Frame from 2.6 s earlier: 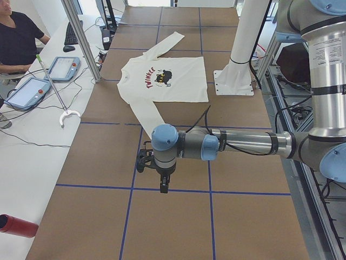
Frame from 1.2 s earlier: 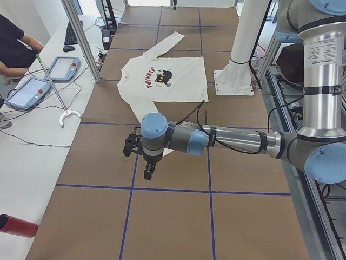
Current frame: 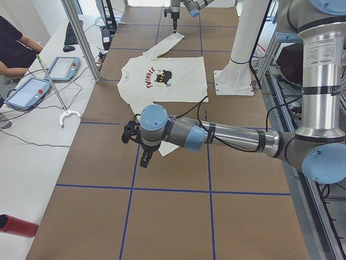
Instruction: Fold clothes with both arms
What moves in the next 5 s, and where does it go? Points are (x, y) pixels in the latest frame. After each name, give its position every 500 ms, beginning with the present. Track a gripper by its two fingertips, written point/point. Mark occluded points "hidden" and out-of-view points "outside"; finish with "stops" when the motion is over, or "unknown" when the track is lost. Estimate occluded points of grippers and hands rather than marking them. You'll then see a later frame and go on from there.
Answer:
robot's right gripper: (175, 34)/(175, 29) (180, 35)/(179, 30) (181, 36)/(180, 32) (180, 37)/(180, 32) (180, 37)/(180, 34) (179, 35)/(179, 35) (177, 34)/(177, 34) (162, 35)/(163, 35) (143, 40)/(143, 40) (137, 57)/(137, 57) (142, 73)/(142, 73)

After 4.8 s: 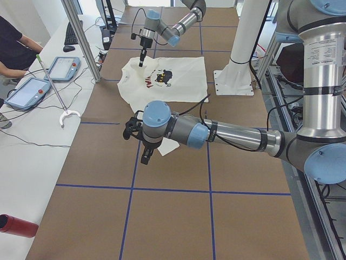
robot's left gripper: (146, 160)/(154, 142) (146, 161)/(154, 143) (146, 162)/(154, 144) (144, 162)/(149, 144) (147, 154)/(148, 137) (151, 151)/(150, 135) (160, 149)/(157, 134) (163, 151)/(160, 138) (167, 154)/(164, 141) (168, 154)/(165, 141) (170, 156)/(167, 144)
robot's right gripper: (142, 69)/(142, 69) (141, 80)/(141, 80) (142, 85)/(143, 82) (144, 80)/(145, 75) (148, 60)/(150, 55) (152, 50)/(154, 46) (155, 38)/(156, 32) (159, 33)/(160, 28) (162, 32)/(162, 27) stops

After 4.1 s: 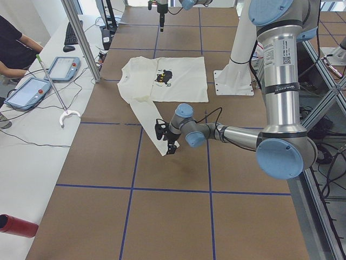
cream long-sleeve shirt: (161, 88) (161, 88) (161, 88) (161, 88) (161, 88) (161, 88) (161, 87) (161, 86) (162, 85) (162, 83) (162, 80)
robot's left gripper: (168, 153)/(165, 141) (169, 154)/(166, 142) (170, 156)/(167, 145) (170, 156)/(167, 145) (170, 155)/(168, 145) (170, 153)/(168, 146) (169, 148)/(169, 148) (170, 134)/(170, 133) (161, 105)/(161, 105) (153, 67)/(153, 67) (145, 43)/(145, 43)
robot's right gripper: (162, 32)/(163, 27) (162, 32)/(163, 27) (162, 32)/(163, 27) (162, 32)/(163, 27) (162, 32)/(163, 27) (162, 32)/(162, 27) (162, 32)/(162, 27) (164, 32)/(164, 26) (168, 28)/(168, 22) (170, 25)/(170, 19) (170, 26)/(170, 20)

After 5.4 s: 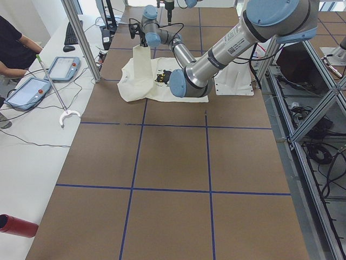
robot's left gripper: (142, 46)/(142, 45) (147, 53)/(147, 53) (152, 53)/(152, 52) (154, 53)/(154, 52) (157, 54)/(156, 46) (159, 60)/(158, 49) (164, 74)/(165, 64) (170, 78)/(172, 67) stops
robot's right gripper: (170, 26)/(170, 20) (170, 27)/(170, 21) (169, 28)/(170, 21) (169, 28)/(169, 22) (168, 28)/(168, 22) (169, 33)/(170, 27) (178, 48)/(180, 43) (193, 60)/(195, 54) (199, 61)/(200, 55) (200, 61)/(201, 55) (201, 61)/(201, 58)

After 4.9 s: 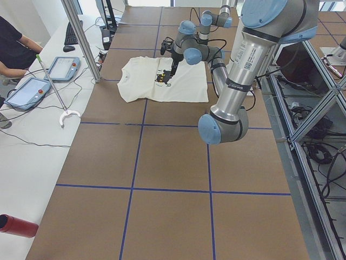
cream long-sleeve shirt: (163, 80) (163, 79) (164, 79) (164, 78) (164, 78) (164, 78) (164, 78) (164, 78) (164, 78) (167, 77) (173, 75)
robot's left gripper: (171, 76)/(174, 65) (171, 77)/(174, 66) (176, 83)/(177, 72) (199, 95)/(196, 85) (208, 102)/(205, 93) (208, 103)/(205, 96) (208, 103)/(205, 97) (208, 103)/(205, 98) (207, 101)/(207, 101) (207, 97)/(207, 97) (211, 87)/(211, 87)
robot's right gripper: (201, 61)/(201, 58) (201, 60)/(202, 59) (202, 58)/(202, 58) (202, 56)/(202, 56) (201, 55)/(201, 55) (201, 55)/(201, 55) (200, 55)/(200, 55) (200, 54)/(200, 54) (199, 54)/(199, 54) (199, 52)/(199, 52) (207, 47)/(207, 47)

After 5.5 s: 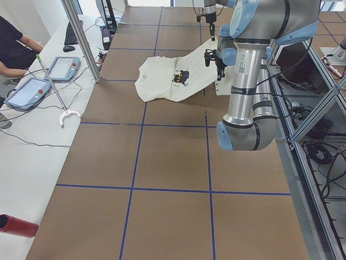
cream long-sleeve shirt: (178, 74) (174, 75) (170, 76) (165, 77) (161, 79) stops
robot's left gripper: (219, 80)/(219, 80) (213, 76)/(213, 76) (187, 79)/(187, 79) (166, 85)/(166, 84) (151, 89)/(151, 88) (148, 93)/(148, 93) (146, 91)/(146, 91) (144, 92)/(144, 90) (146, 91)/(145, 83) (147, 90)/(146, 80) (147, 90)/(146, 80)
robot's right gripper: (214, 41)/(214, 41) (203, 39)/(203, 39) (183, 39)/(183, 39) (166, 43)/(167, 43) (158, 47)/(158, 47) (155, 48)/(155, 48) (153, 50)/(153, 50) (153, 50)/(153, 50) (158, 50)/(161, 47) (176, 53)/(178, 48) (181, 59)/(182, 54)

